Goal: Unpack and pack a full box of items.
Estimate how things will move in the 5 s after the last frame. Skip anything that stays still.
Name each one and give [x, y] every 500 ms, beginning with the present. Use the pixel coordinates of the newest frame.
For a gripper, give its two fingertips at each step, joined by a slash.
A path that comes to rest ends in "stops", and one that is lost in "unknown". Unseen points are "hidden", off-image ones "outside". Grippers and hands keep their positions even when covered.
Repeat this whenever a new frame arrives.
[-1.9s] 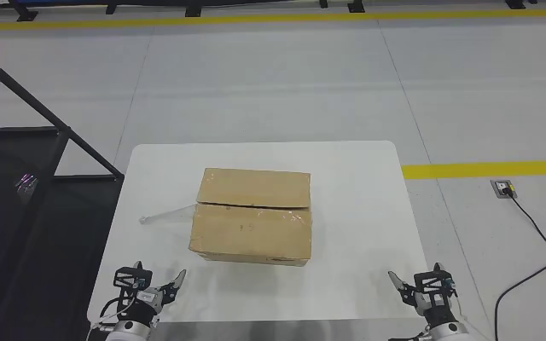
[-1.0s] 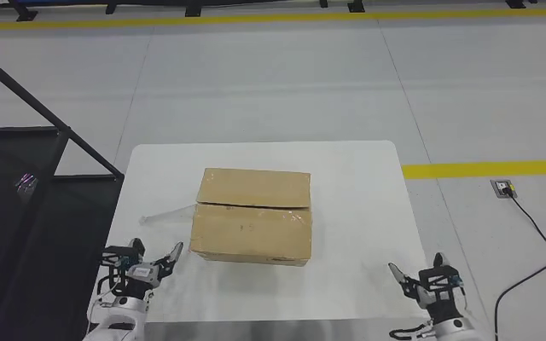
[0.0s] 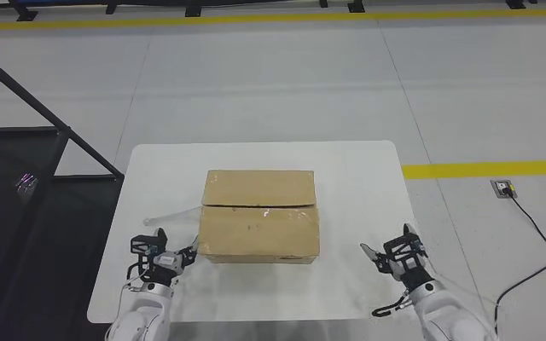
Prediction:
brown cardboard box: [258, 217] [258, 217] [258, 217] [258, 217] [258, 217] [258, 227] stops
robot's left gripper: [158, 231]/[205, 236] [142, 240]/[190, 240] [135, 237]/[182, 234] [137, 233]/[185, 232] [134, 230]/[183, 229] [156, 245]/[200, 269] [166, 251]/[211, 274] stops
robot's right gripper: [358, 248]/[407, 226] [356, 240]/[405, 218] [324, 235]/[345, 202] [314, 234]/[317, 207] [315, 279]/[304, 229] outside/[315, 277] [323, 290]/[317, 236] [324, 270]/[320, 226] [307, 242]/[302, 225] [304, 209]/[300, 217] [291, 180]/[294, 188]

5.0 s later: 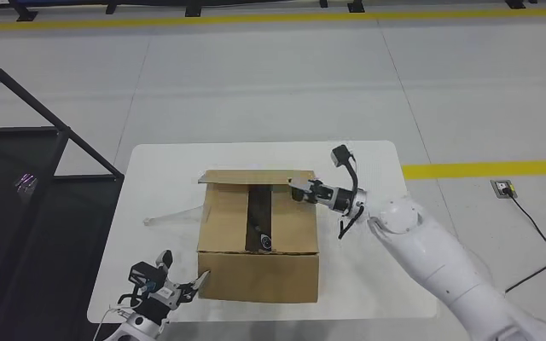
robot's left gripper: [165, 251]/[211, 273] [161, 253]/[208, 274] [161, 254]/[208, 274] [164, 255]/[211, 277] [161, 259]/[208, 279] [140, 253]/[189, 270] [124, 253]/[175, 265] [132, 255]/[182, 269] [151, 250]/[203, 270] [156, 233]/[211, 249] [116, 237]/[174, 241]
robot's right gripper: [291, 180]/[294, 188] [274, 159]/[292, 162] [274, 158]/[292, 162] [272, 133]/[295, 149] [271, 137]/[296, 157] [240, 161]/[262, 170] [225, 187]/[253, 198] [221, 187]/[243, 205] [215, 174]/[230, 193] [197, 174]/[211, 190] [205, 172]/[219, 182]

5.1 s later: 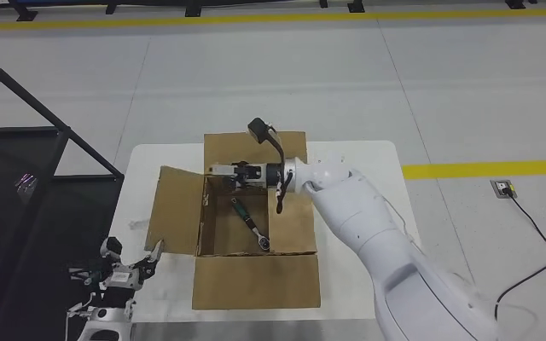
robot's left gripper: [108, 240]/[165, 241] [106, 243]/[160, 242] [105, 245]/[158, 244] [97, 239]/[159, 248] [190, 224]/[241, 249] [215, 223]/[260, 244] [232, 216]/[269, 227] [222, 223]/[245, 228] [243, 224]/[262, 227] [267, 226]/[284, 225] [274, 221]/[284, 220]
robot's right gripper: [211, 169]/[225, 179] [221, 167]/[233, 166] [221, 167]/[233, 166] [230, 176]/[237, 159] [302, 195]/[299, 167] [319, 206]/[315, 178] [319, 207]/[314, 178] [332, 212]/[326, 183] [330, 211]/[324, 181] [344, 216]/[336, 185] [344, 215]/[337, 183]

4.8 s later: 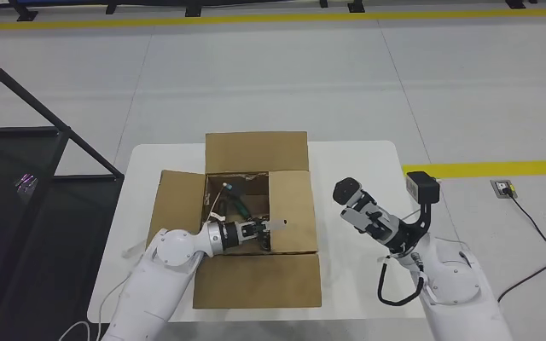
robot's left gripper: [273, 224]/[285, 222] [284, 212]/[293, 213] [316, 208]/[338, 208] [327, 213]/[360, 217] [308, 199]/[342, 205] [243, 201]/[271, 205] [183, 219]/[196, 219] [162, 230]/[163, 232] [162, 231]/[161, 237] [160, 230]/[161, 229] [153, 231]/[149, 221]
robot's right gripper: [346, 215]/[338, 183] [350, 215]/[341, 182] [398, 220]/[382, 187] [404, 224]/[387, 191] [389, 214]/[372, 183] [353, 206]/[344, 175] [244, 203]/[274, 178] [221, 202]/[263, 181] [228, 222]/[268, 194] [229, 237]/[267, 209] [231, 235]/[268, 211]

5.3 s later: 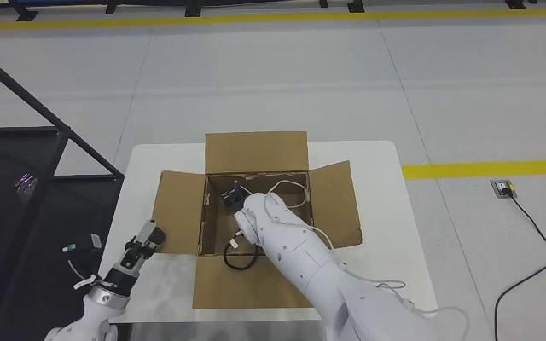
green-handled ratchet wrench: hidden hidden hidden hidden [257, 220] [257, 220] [260, 221] [258, 224] [257, 227] [253, 233] [250, 236]
robot's left gripper: [156, 230]/[151, 222] [157, 229]/[153, 224] [155, 228]/[150, 224] [138, 227]/[134, 226] [135, 252]/[138, 255] [157, 240]/[173, 239] [170, 235]/[171, 235] [168, 238]/[168, 238] [172, 247]/[172, 247] [169, 259]/[169, 259] [160, 262]/[161, 262]
robot's right gripper: [240, 234]/[267, 217] [242, 237]/[269, 220] [241, 238]/[270, 219] [232, 237]/[269, 212] [227, 227]/[266, 206] [228, 231]/[267, 209] [230, 234]/[268, 211] [233, 238]/[272, 213] [237, 246]/[273, 218] [237, 248]/[273, 219] [236, 250]/[271, 221]

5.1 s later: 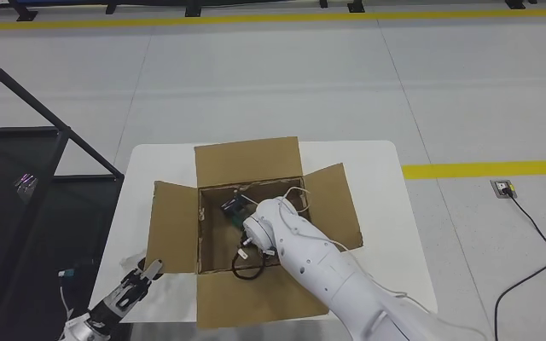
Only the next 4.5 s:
brown cardboard box: [253, 228] [262, 226] [265, 226] [268, 226] [265, 226] [248, 212] [250, 215] [254, 219] [261, 223] [264, 223]
green-handled ratchet wrench: [249, 237] [256, 234] [259, 234] [262, 234] [259, 234] [254, 220] hidden hidden hidden hidden
robot's left gripper: [160, 259]/[160, 260] [169, 255]/[169, 255] [172, 253]/[173, 253] [175, 253]/[175, 253] [170, 250]/[170, 250] [163, 244]/[164, 244] [163, 249]/[164, 249] [172, 263]/[172, 263] [179, 270]/[179, 270] [184, 272]/[184, 272]
robot's right gripper: [236, 250]/[272, 221] [242, 244]/[268, 226] [251, 242]/[268, 231] [257, 246]/[272, 237] [262, 238]/[262, 237] [246, 221]/[247, 220] [255, 224]/[256, 223] [259, 232]/[260, 231] [261, 241]/[273, 234] [260, 241]/[273, 233]

